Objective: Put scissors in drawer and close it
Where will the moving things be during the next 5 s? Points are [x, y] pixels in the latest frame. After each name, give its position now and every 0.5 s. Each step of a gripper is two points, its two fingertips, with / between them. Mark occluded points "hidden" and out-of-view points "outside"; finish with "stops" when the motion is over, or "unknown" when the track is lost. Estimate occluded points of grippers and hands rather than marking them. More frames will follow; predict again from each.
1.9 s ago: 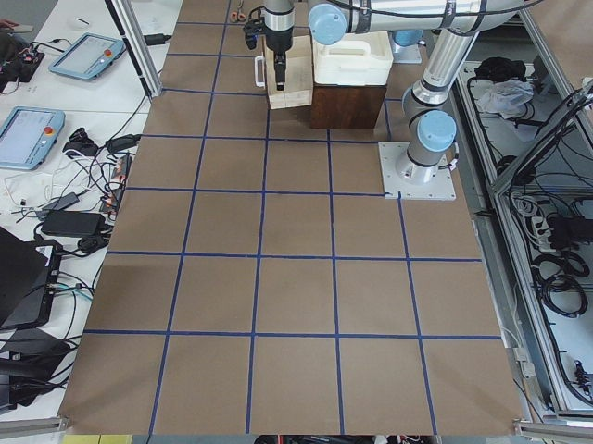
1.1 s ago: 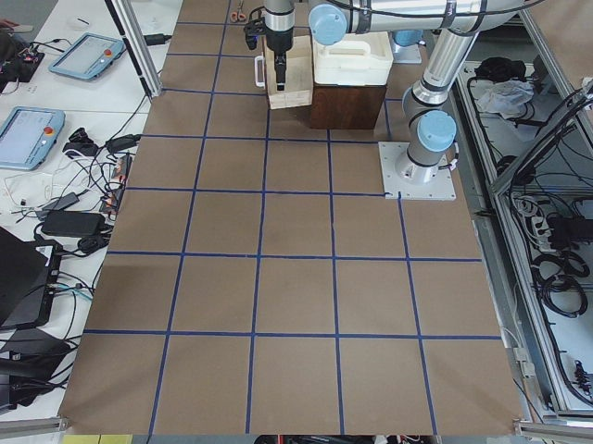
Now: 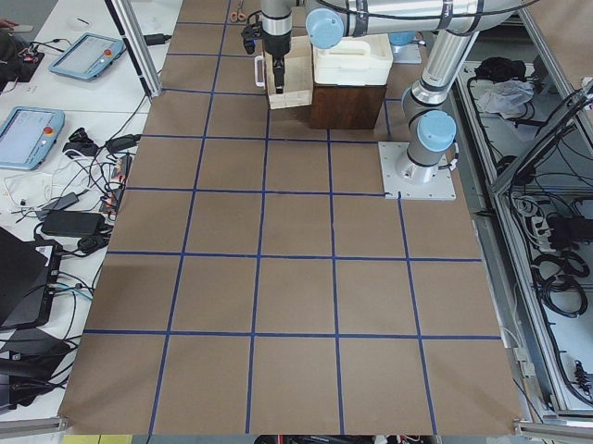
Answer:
robot's right gripper: outside outside outside outside [246, 4]/outside [245, 6]/[229, 3] [241, 7]/[234, 6] [240, 1]/outside outside outside outside

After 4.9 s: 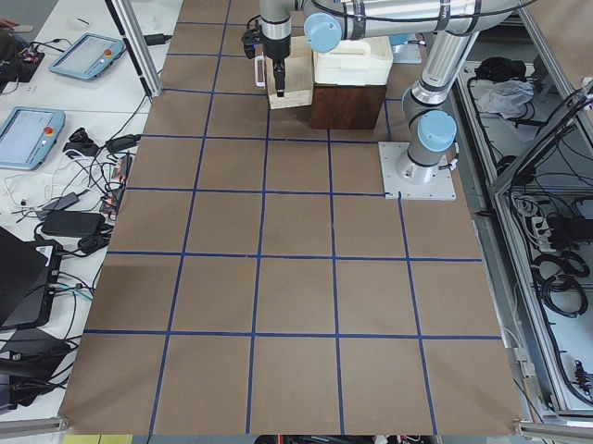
orange-handled scissors: hidden hidden hidden [287, 64] [287, 66] [287, 66] [287, 66] [287, 67] [288, 72] stops
robot's right gripper: outside [276, 13]/[267, 13] [285, 49]/[276, 49] [287, 62]/[278, 63] [287, 63]/[279, 64] [286, 63]/[278, 64] [286, 64]/[278, 64] [289, 64]/[280, 64] [291, 65]/[282, 65] [293, 65]/[280, 65] [292, 58]/[270, 57]

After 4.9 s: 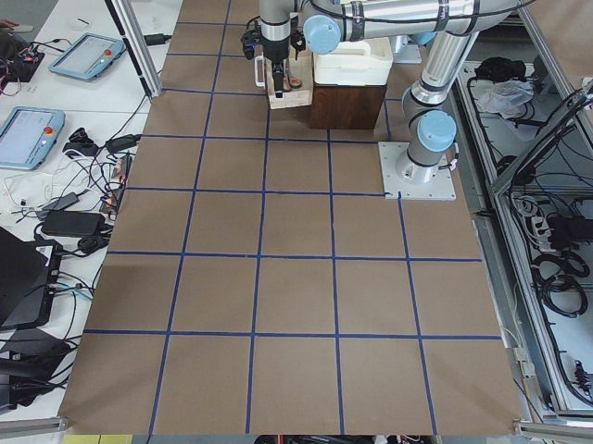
robot's left gripper: [280, 98]/[278, 80] [279, 98]/[278, 80] [278, 98]/[277, 80] [271, 98]/[269, 79] [264, 97]/[263, 78] [265, 91]/[263, 72] [265, 90]/[263, 71] [264, 90]/[263, 71] [245, 91]/[245, 73] [229, 89]/[231, 72] [230, 91]/[230, 75]
robot's right gripper: [294, 60]/[272, 59] [275, 25]/[252, 18] outside outside outside outside stops

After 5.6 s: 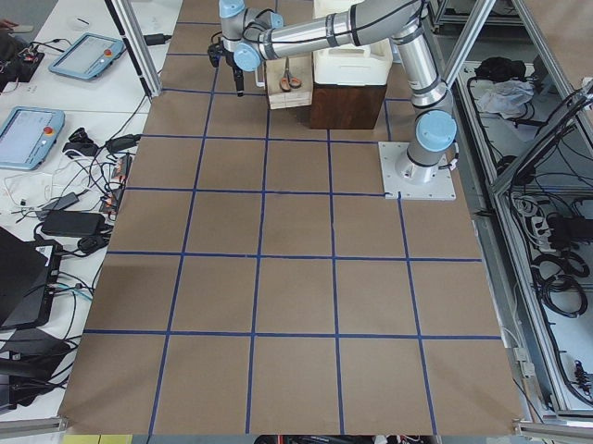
orange-handled scissors: [289, 77] [289, 77] [289, 77] [293, 76] [296, 75] [300, 75] [305, 75] hidden hidden hidden hidden
wooden drawer with white handle: [288, 72] [288, 72] [288, 72] [292, 71] [296, 71] [300, 70] [306, 70] [311, 70] [316, 69] [322, 69] [327, 69]
robot's left gripper: [240, 96]/[238, 81] [249, 96]/[246, 82] [256, 92]/[252, 78] [260, 90]/[256, 76] [264, 88]/[261, 73] [270, 87]/[266, 72] [275, 88]/[271, 74] [281, 88]/[278, 74] [287, 86]/[284, 73] [293, 86]/[289, 74] [299, 85]/[294, 74]

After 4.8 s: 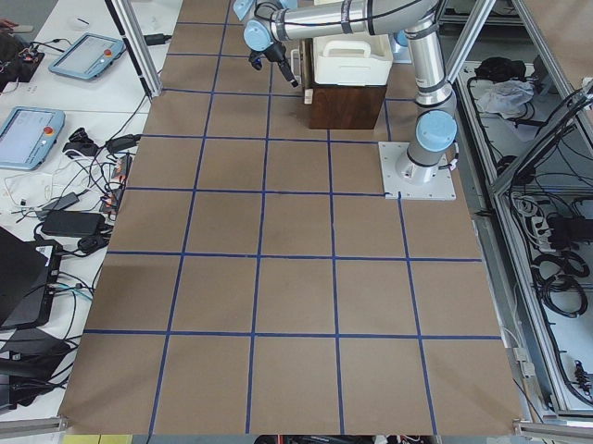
robot's left gripper: [297, 86]/[292, 74] [303, 84]/[298, 74] [306, 84]/[301, 74] [308, 83]/[302, 73] [292, 84]/[287, 72] [267, 83]/[263, 67] [245, 87]/[244, 67] [231, 96]/[234, 75] [237, 86]/[241, 67] [255, 86]/[257, 67] [259, 85]/[259, 65]

